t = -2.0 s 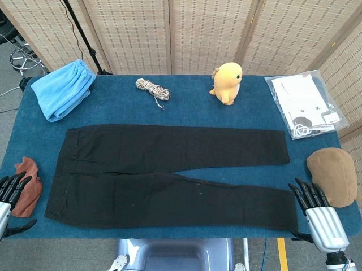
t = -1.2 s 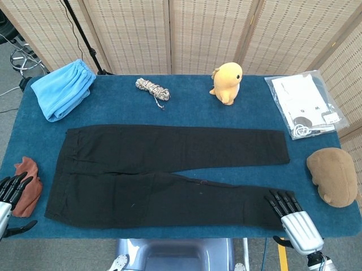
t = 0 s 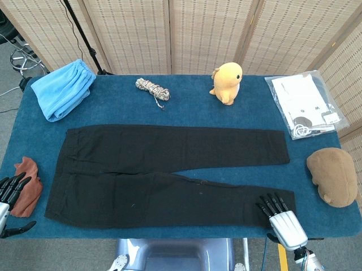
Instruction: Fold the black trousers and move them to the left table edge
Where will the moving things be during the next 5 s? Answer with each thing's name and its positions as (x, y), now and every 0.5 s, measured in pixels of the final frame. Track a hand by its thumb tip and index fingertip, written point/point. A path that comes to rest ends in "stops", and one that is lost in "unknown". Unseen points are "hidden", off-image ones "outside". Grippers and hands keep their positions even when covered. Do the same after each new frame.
left hand: (36, 222)/(31, 177) (36, 222)/(31, 177) (36, 222)/(31, 177) (36, 222)/(31, 177) (36, 222)/(32, 178) (41, 228)/(48, 186) (45, 232)/(57, 194) (51, 229)/(65, 196) (55, 223)/(66, 195) (56, 220)/(63, 197) (55, 217)/(59, 201)
right hand: (267, 234)/(256, 203) (270, 229)/(260, 204) (271, 226)/(265, 205) (269, 221)/(265, 208) (268, 220)/(265, 210) (267, 219)/(264, 209) (267, 218)/(265, 208) (268, 217)/(266, 208) stops

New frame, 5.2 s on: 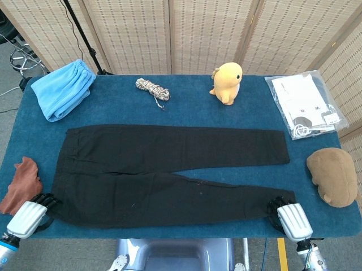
black trousers: (154, 176) (154, 175) (155, 173) (156, 168) (159, 161) (164, 156) (167, 152) (165, 150) stops
left hand: (55, 216)/(57, 202) (56, 214)/(58, 205) (60, 205)/(62, 197) (67, 187)/(70, 178) (73, 169)/(76, 160) (75, 156)/(78, 147) (76, 151)/(79, 141) (78, 148)/(80, 138) (78, 146)/(80, 136) stops
right hand: (270, 215)/(268, 206) (270, 215)/(268, 206) (271, 211)/(269, 202) (274, 199)/(274, 189) (272, 178)/(271, 168) (274, 161)/(273, 151) (275, 150)/(273, 140) (271, 142)/(270, 131) (274, 138)/(274, 126) (275, 138)/(275, 125) (272, 137)/(273, 122)

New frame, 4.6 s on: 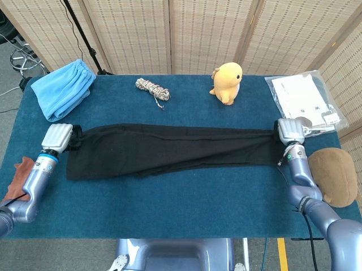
left hand: (79, 145)/(81, 135) (79, 143)/(81, 134) (79, 143)/(82, 134) (80, 141)/(82, 132) (80, 142)/(83, 126) (84, 145)/(83, 106) (81, 165)/(89, 123) (78, 176)/(82, 137) (75, 185)/(77, 149) (75, 185)/(75, 149) (76, 182)/(78, 150)
right hand: (275, 138)/(275, 125) (271, 136)/(272, 121) (272, 138)/(276, 109) (274, 140)/(278, 103) (279, 143)/(284, 104) (281, 144)/(287, 105) (291, 162)/(295, 122) (297, 183)/(305, 146) (301, 200)/(312, 166) (299, 201)/(309, 168) (300, 200)/(311, 166)

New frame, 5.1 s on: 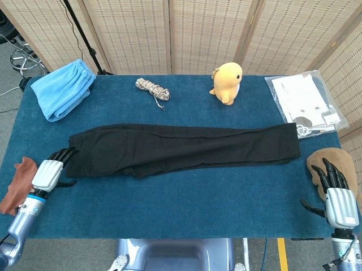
black trousers: (173, 148) (173, 148) (173, 149) (169, 150) (153, 153) (137, 155) (130, 158) (143, 156) (158, 154) (174, 154) (181, 153)
left hand: (76, 181)/(79, 150) (78, 175)/(80, 151) (74, 168)/(77, 152) (65, 166)/(67, 153) (46, 167)/(48, 153) (25, 167)/(27, 154) (19, 165)/(22, 151) (53, 152)/(57, 137) (99, 152)/(104, 137) (152, 147)/(158, 133) (183, 144)/(192, 131)
right hand: (301, 200)/(312, 165) (301, 200)/(312, 165) (300, 200)/(311, 166) (299, 200)/(311, 166) (298, 201)/(310, 166) (298, 201)/(309, 166) (296, 202)/(308, 167) (299, 200)/(312, 165) (302, 199)/(316, 164) (305, 198)/(320, 163) (309, 196)/(325, 162)

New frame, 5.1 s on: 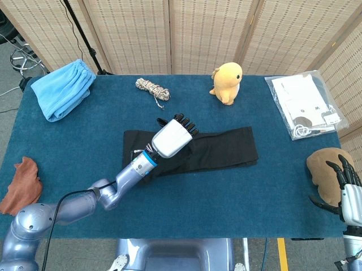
black trousers: (183, 153) (185, 152) (186, 155) (186, 155) (186, 155) (186, 155) (186, 155) (186, 155) (184, 155) (173, 157) (146, 161)
left hand: (189, 143)/(199, 131) (205, 142)/(214, 129) (214, 143)/(235, 117) (173, 150)/(196, 121) (127, 165)/(148, 137) (120, 171)/(138, 147) (129, 176)/(149, 153) (135, 175)/(151, 157) (135, 172)/(143, 162) (123, 171)/(130, 162) (93, 173)/(100, 164)
right hand: (309, 196)/(326, 161) (309, 196)/(326, 162) (309, 196)/(325, 163) (306, 198)/(320, 164) (301, 198)/(315, 164) (300, 199)/(314, 165) (303, 197)/(318, 164) (304, 197)/(319, 163) (303, 197)/(319, 163) (302, 198)/(316, 164) (301, 199)/(315, 165)

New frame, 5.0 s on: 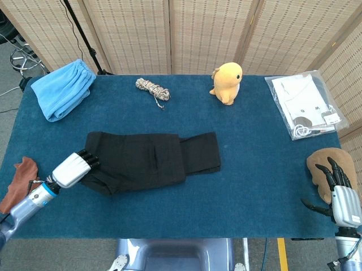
black trousers: (146, 161) (113, 165) (124, 165) (138, 162) (149, 162) (154, 162) (156, 163) stops
left hand: (93, 173)/(100, 164) (57, 178)/(63, 168) (84, 176)/(90, 165) (126, 174)/(132, 164) (157, 174)/(163, 165) (169, 172)/(180, 159) (166, 169)/(187, 148) (131, 174)/(153, 150) (113, 182)/(129, 158) (121, 182)/(141, 159) (134, 178)/(153, 158)

